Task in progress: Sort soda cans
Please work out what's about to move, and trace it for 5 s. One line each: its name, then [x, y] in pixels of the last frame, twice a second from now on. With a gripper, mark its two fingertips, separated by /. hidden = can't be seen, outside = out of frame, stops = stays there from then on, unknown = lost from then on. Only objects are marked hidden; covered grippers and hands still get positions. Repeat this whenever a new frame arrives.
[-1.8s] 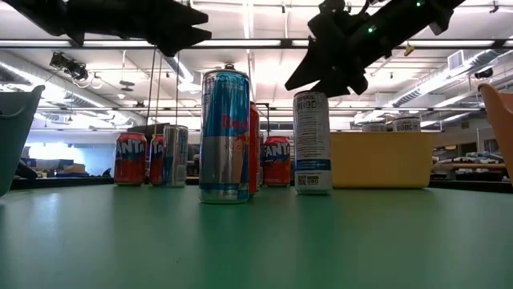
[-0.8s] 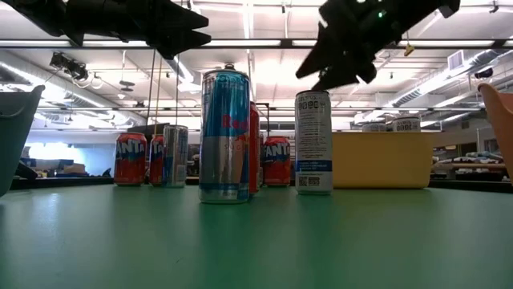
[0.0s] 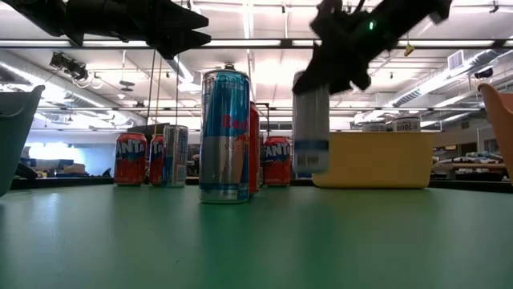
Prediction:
white Celsius can: [311, 122] [361, 86] [383, 102] [380, 129] [381, 139] [381, 148] [380, 151] [377, 146] [375, 136] [375, 139] [375, 148]
robot's left gripper: [210, 38]/[207, 22] [210, 38]/[207, 22] [210, 40]/[207, 24] [210, 42]/[207, 27] [210, 42]/[207, 27] [210, 42]/[207, 27] [209, 46]/[207, 32] [209, 44]/[207, 35] [208, 45]/[207, 40] [208, 45]/[207, 41] [207, 49]/[206, 45]
robot's right gripper: [295, 89]/[307, 96] [348, 62]/[364, 61] [366, 87]/[384, 83] [364, 112]/[383, 111] [371, 130]/[390, 130] [364, 128]/[391, 129] [361, 128]/[384, 129] [363, 123]/[382, 124] [365, 108]/[383, 111] [367, 121]/[386, 124] [361, 126]/[388, 132]

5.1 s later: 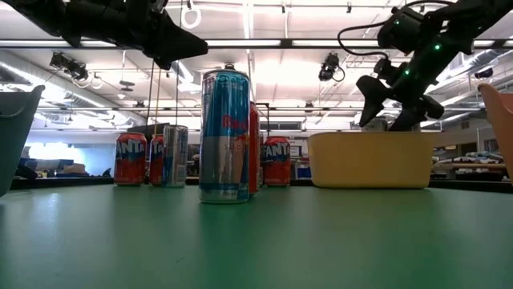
robot's left gripper: [207, 49]/[206, 45] [207, 49]/[206, 45] [207, 48]/[206, 44] [206, 54]/[206, 51] [205, 60]/[205, 58] [204, 63]/[203, 62] stops
robot's right gripper: [361, 126]/[388, 132] [356, 106]/[378, 113] [340, 91]/[355, 98] [332, 109]/[333, 109] [335, 125]/[335, 125] [355, 135]/[355, 135] [365, 134]/[365, 134] [371, 132]/[371, 132] [361, 133]/[361, 133] [354, 120]/[354, 120] [309, 112]/[312, 112]

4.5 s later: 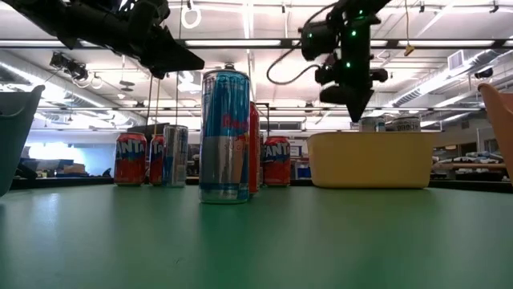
white Celsius can: [372, 151] [372, 151] [372, 151] [373, 151] [379, 151] [391, 150] [395, 150] [399, 150] [401, 150] [403, 150] [406, 150]
yellow plastic bin: [371, 160] [371, 160] [371, 160] [370, 159] [372, 159] [378, 158] [381, 158] [383, 157] stops
white Celsius can: [406, 152] [406, 152] [406, 152] [406, 152] [409, 152] [415, 152] [416, 152] [418, 152] hidden hidden hidden
robot's right gripper: [354, 120]/[354, 120] [309, 112]/[312, 112] [304, 134]/[313, 134] [312, 134]/[313, 134] [325, 130]/[325, 130] [361, 127]/[361, 127] [372, 125]/[372, 125] [331, 129]/[340, 128] [324, 137]/[328, 137] [332, 135]/[332, 135] [358, 132]/[358, 132]

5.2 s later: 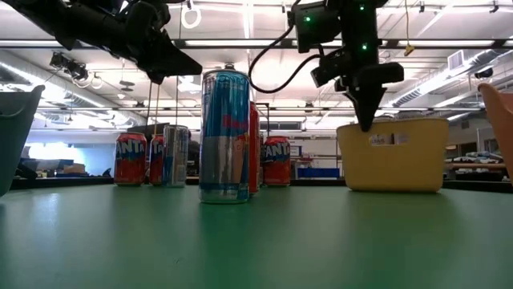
yellow plastic bin: [393, 155] [394, 155] [394, 155] [394, 155] [394, 155] [394, 155] [395, 155] [403, 152] stops
robot's right gripper: [368, 131]/[368, 131] [354, 119]/[355, 117] [377, 104]/[379, 103] [442, 133]/[442, 133] [464, 131]/[464, 131] [431, 94]/[431, 94] [436, 124]/[436, 124] [451, 118]/[452, 118] [474, 128]/[474, 128] [472, 119]/[472, 119] [461, 110]/[461, 110]

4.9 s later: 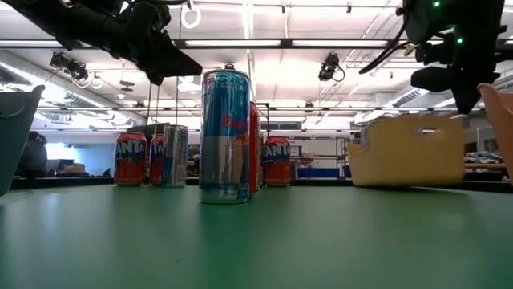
red Fanta can: [277, 161] [277, 161] [277, 161] [277, 161] [278, 161] [279, 161] [280, 161] [280, 161] [280, 161] [287, 120] [340, 68]
robot's left gripper: [201, 71]/[201, 69] [201, 71]/[201, 69] [200, 76]/[200, 74] [199, 73]/[199, 73] [196, 84]/[196, 84] [195, 86]/[195, 86] stops
robot's right gripper: [463, 111]/[463, 111] [431, 114]/[431, 114] [359, 109]/[359, 109] [272, 95]/[278, 99] [265, 129]/[285, 134] [264, 137]/[284, 139] [265, 128]/[285, 130] [272, 141]/[293, 143] [270, 146]/[285, 147] [279, 102]/[294, 105] [333, 44]/[351, 54]

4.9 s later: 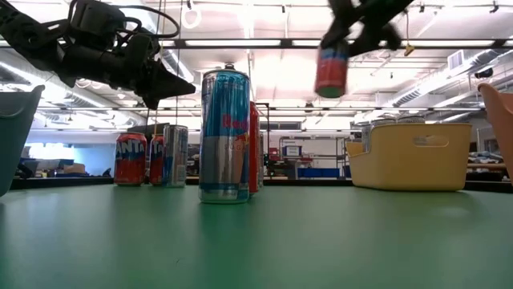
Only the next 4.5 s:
red Fanta can: [332, 68] [374, 67] [457, 31] [497, 61] [451, 101] [374, 113] [369, 115] hidden hidden [410, 149]
orange plastic bin: [503, 133] [503, 133] [503, 133] [502, 136] [483, 153] [445, 152] [428, 149] [436, 143] [441, 145] [444, 153]
robot's right gripper: [324, 48]/[342, 56] [361, 39]/[377, 58] outside/[440, 26] outside [434, 88]/[447, 96] [333, 101]/[354, 105] [358, 95]/[380, 100] [382, 122]/[407, 124] [385, 131]/[409, 131] [378, 130]/[410, 126]

